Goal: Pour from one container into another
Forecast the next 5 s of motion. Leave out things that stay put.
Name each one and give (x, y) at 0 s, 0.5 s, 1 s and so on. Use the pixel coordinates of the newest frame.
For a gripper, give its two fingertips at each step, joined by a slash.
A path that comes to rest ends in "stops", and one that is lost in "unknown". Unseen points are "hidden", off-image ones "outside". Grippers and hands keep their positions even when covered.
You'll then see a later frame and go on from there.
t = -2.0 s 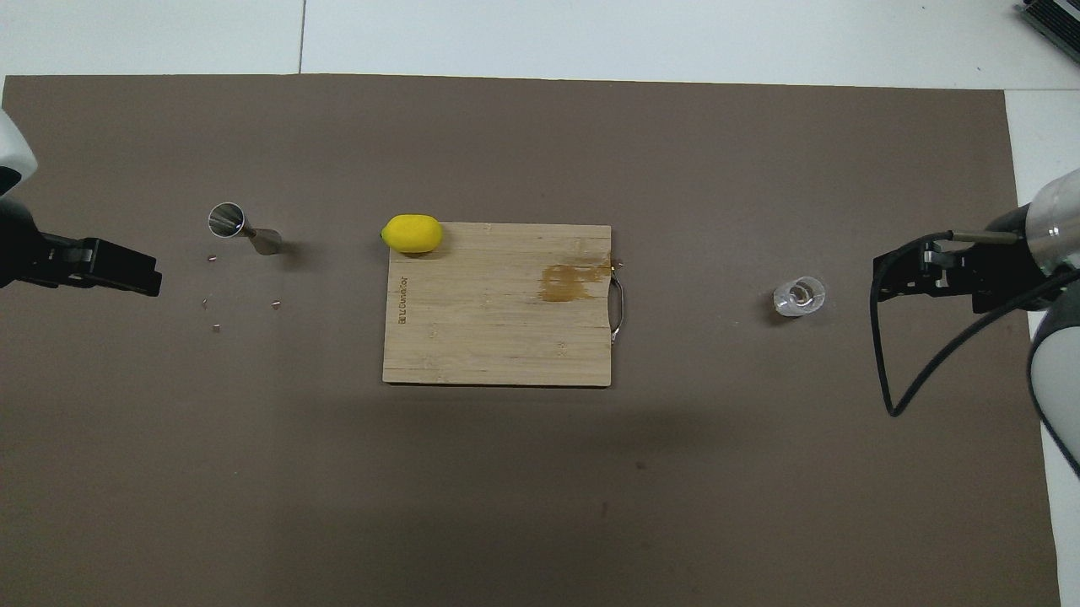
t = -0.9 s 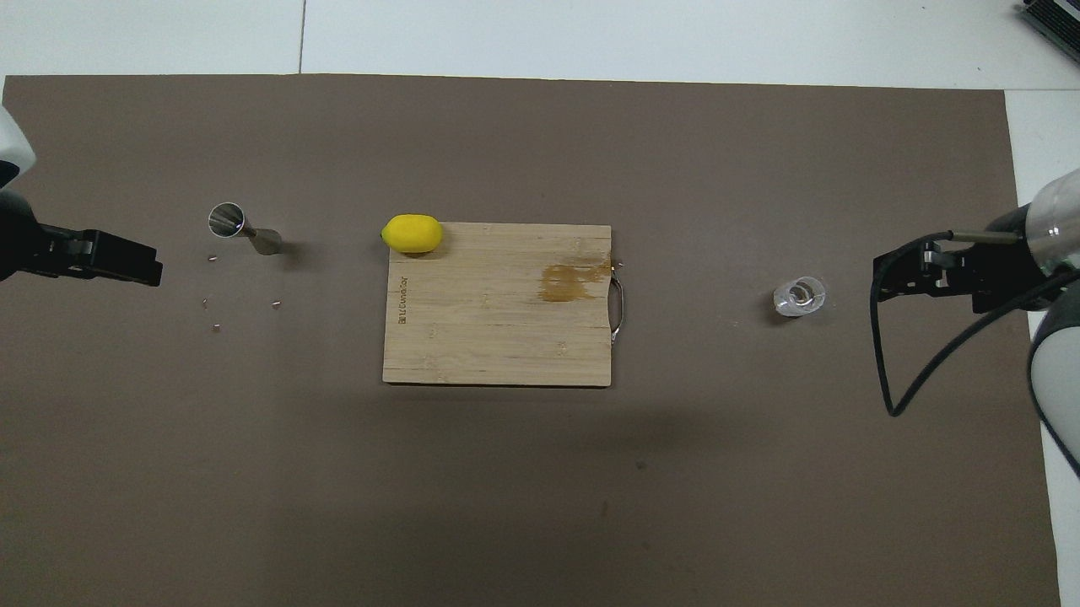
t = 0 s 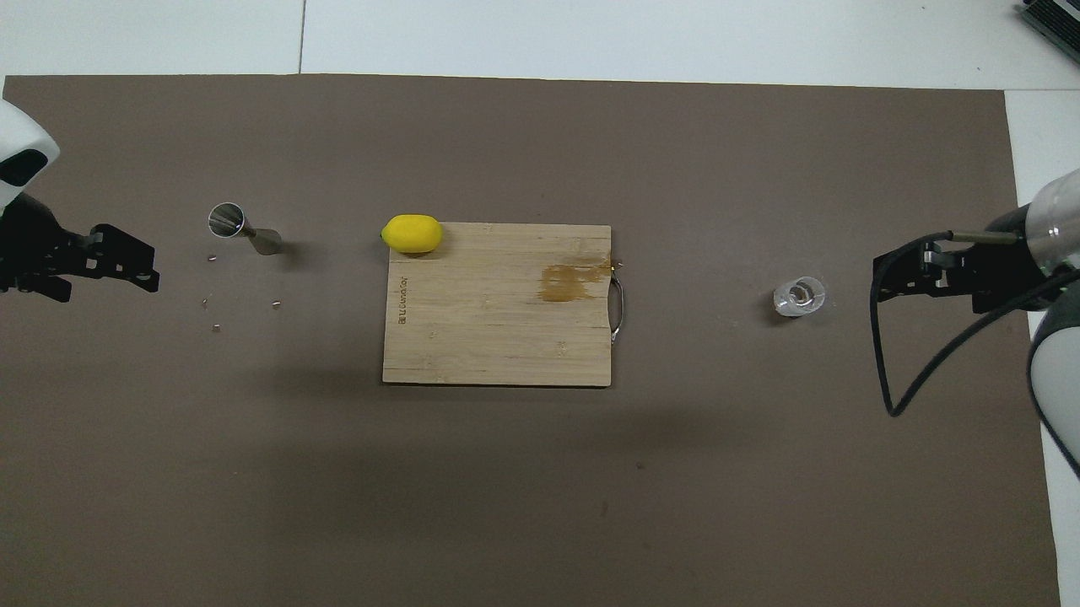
robot's left gripper: (151, 278)/(68, 290) (141, 236)/(90, 294) (128, 195)/(128, 265) (160, 215)/(171, 278) (175, 211)/(196, 268) (204, 202)/(229, 255) (207, 203)/(234, 255) (217, 201)/(244, 250) (221, 203)/(245, 246) (227, 211)/(242, 237) (241, 214)/(253, 242)

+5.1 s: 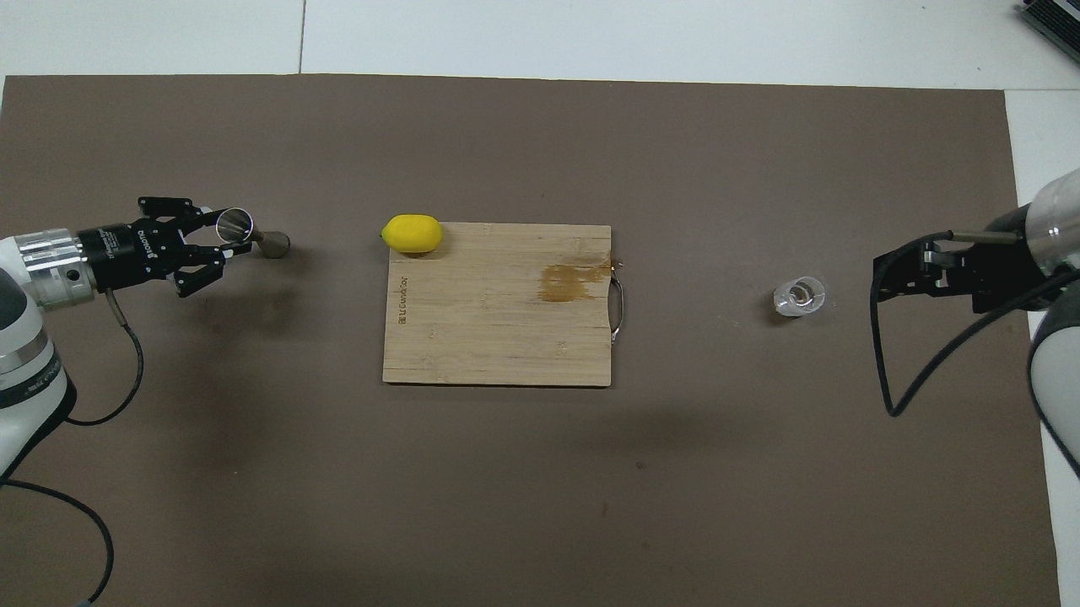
metal jigger: (251, 234) (319, 221) (402, 228) (503, 247) (551, 266) (563, 278) stops
robot's left gripper: (243, 213)/(255, 241) (305, 199)/(315, 233) (422, 207)/(435, 241) (507, 220)/(528, 250) (547, 257)/(569, 284) (556, 262)/(578, 289) (561, 265)/(581, 293) (563, 248)/(599, 306) (571, 239)/(606, 305) (534, 230)/(542, 306) (405, 222)/(382, 294)
robot's right gripper: (973, 301)/(879, 291) (973, 301)/(879, 291) (973, 301)/(879, 291) (973, 301)/(879, 291) (973, 301)/(879, 291) (973, 301)/(879, 291) (973, 301)/(880, 291) (1012, 315)/(919, 298) (1002, 303)/(918, 279) (932, 293)/(875, 246) (888, 288)/(849, 238)

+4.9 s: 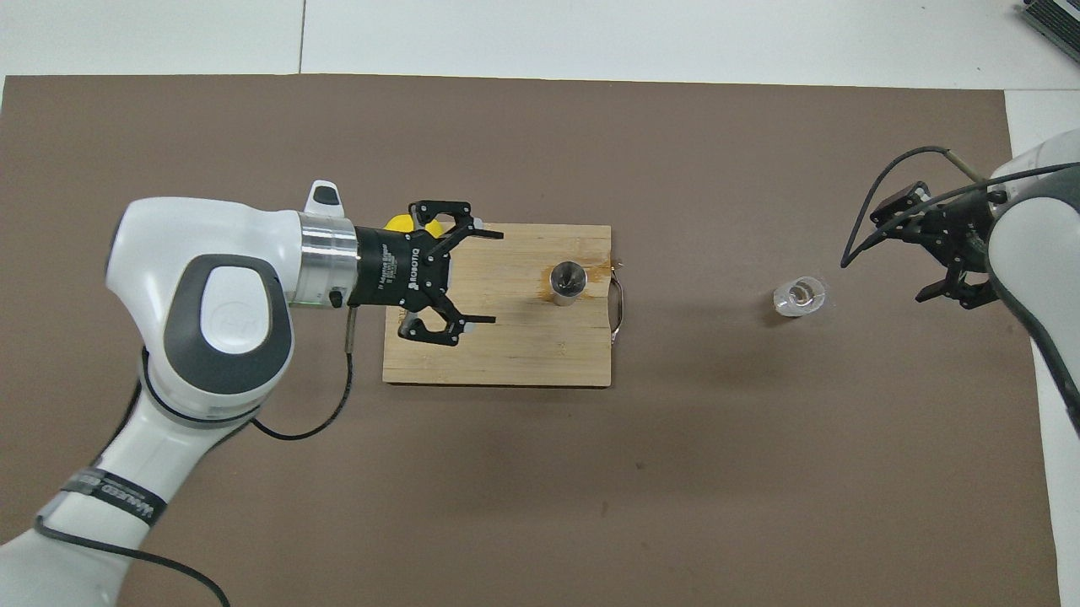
small clear glass: (798, 297) (798, 297) (798, 297) (798, 297) (798, 297) (798, 297) (799, 296) (804, 291) (784, 269) (729, 252) (654, 242)
robot's left gripper: (428, 227)/(409, 301) (301, 194)/(261, 261) (214, 205)/(147, 243) (161, 268)/(76, 270) (124, 298)/(29, 294) (116, 297)/(19, 291) (125, 298)/(30, 292) (125, 307)/(31, 301) stops
robot's right gripper: (889, 288)/(849, 238) (878, 295)/(848, 243) (858, 302)/(834, 249) (838, 315)/(816, 262) (823, 324)/(803, 272) (812, 324)/(793, 272) (787, 315)/(775, 281) (794, 309)/(785, 281) (767, 287)/(761, 256) (707, 268)/(705, 236) (647, 267)/(643, 233)

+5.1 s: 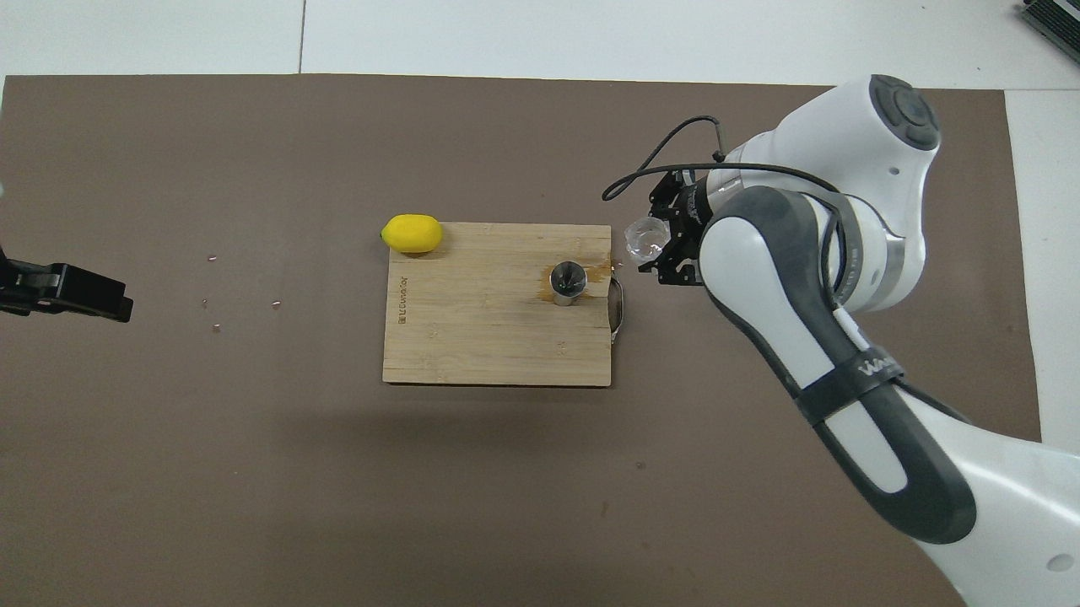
small clear glass: (646, 241) (620, 254) (608, 255) (595, 265) (594, 264) hidden hidden hidden (601, 256) (624, 243) (708, 249)
robot's right gripper: (640, 269)/(636, 235) (626, 281)/(618, 247) (623, 273)/(612, 240) (614, 277)/(600, 245) (616, 271)/(600, 240) (614, 273)/(596, 243) (614, 275)/(594, 246) (609, 279)/(591, 249) (619, 272)/(605, 241) (629, 265)/(618, 232) (702, 266)/(695, 234)

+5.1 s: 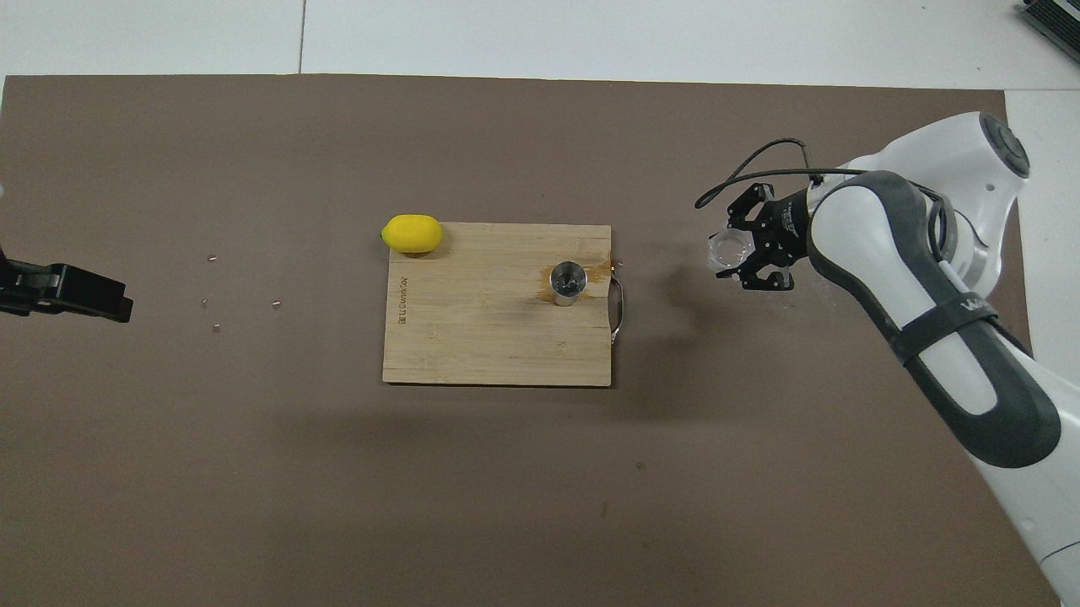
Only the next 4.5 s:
small clear glass: (731, 251) (777, 282) (797, 293) stops
robot's right gripper: (721, 273)/(715, 242) (767, 300)/(760, 271) (788, 314)/(780, 284) (801, 322)/(789, 268) (840, 313)/(820, 256) (831, 326)/(778, 292) (826, 313)/(761, 292) (927, 289)/(846, 267) (993, 285)/(899, 264) (996, 297)/(901, 283)

